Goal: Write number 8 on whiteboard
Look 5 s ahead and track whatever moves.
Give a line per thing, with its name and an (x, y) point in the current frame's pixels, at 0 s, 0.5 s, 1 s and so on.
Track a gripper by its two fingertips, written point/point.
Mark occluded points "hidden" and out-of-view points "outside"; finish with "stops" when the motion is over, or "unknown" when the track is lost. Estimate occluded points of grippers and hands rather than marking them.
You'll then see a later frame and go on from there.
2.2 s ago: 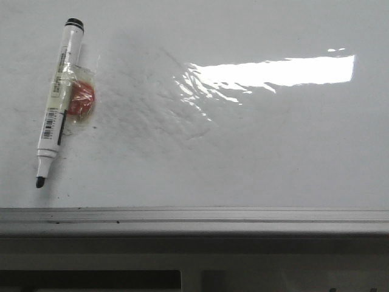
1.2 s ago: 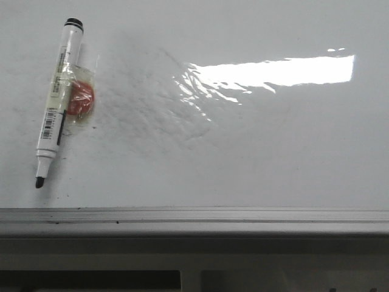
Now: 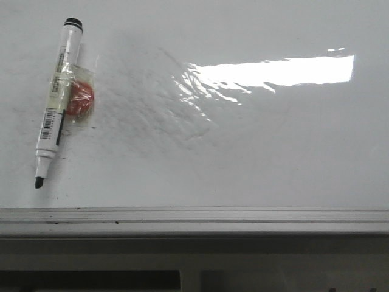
white marker with taped red magnet: (61, 102) (61, 102) (61, 102) (62, 100) (62, 99) (77, 92) (115, 75) (122, 71) (140, 86) (208, 0) (228, 7)
left gripper: outside outside outside outside outside (79, 130)/(67, 119) (107, 125)/(92, 103) (114, 122)/(98, 97) (118, 131)/(98, 92) (22, 108)/(5, 75) (16, 105)/(0, 76)
right gripper: outside outside outside outside outside outside (306, 58)/(356, 61) (106, 26)/(168, 34) (116, 52)/(167, 47) outside outside

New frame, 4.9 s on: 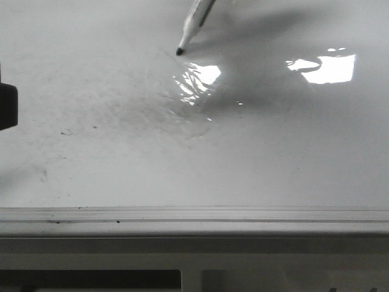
white marker with taped red magnet: (222, 0) (250, 35) (226, 0) (188, 26) (151, 48) (120, 71) (86, 104) (86, 116) (94, 117) stops
left gripper: (16, 106)/(0, 77) (15, 104)/(0, 75) (15, 103)/(0, 75) (74, 104)/(53, 74) (134, 106)/(111, 82) (129, 120)/(110, 105) (99, 139)/(84, 133) (104, 144)/(88, 137) (121, 134)/(100, 128) outside outside
right gripper: outside (235, 5)/(274, 0) outside (140, 7)/(181, 0) (123, 9)/(169, 0) (110, 17)/(165, 12) (109, 27)/(172, 33) (112, 30)/(175, 36) (115, 34)/(179, 39) outside outside

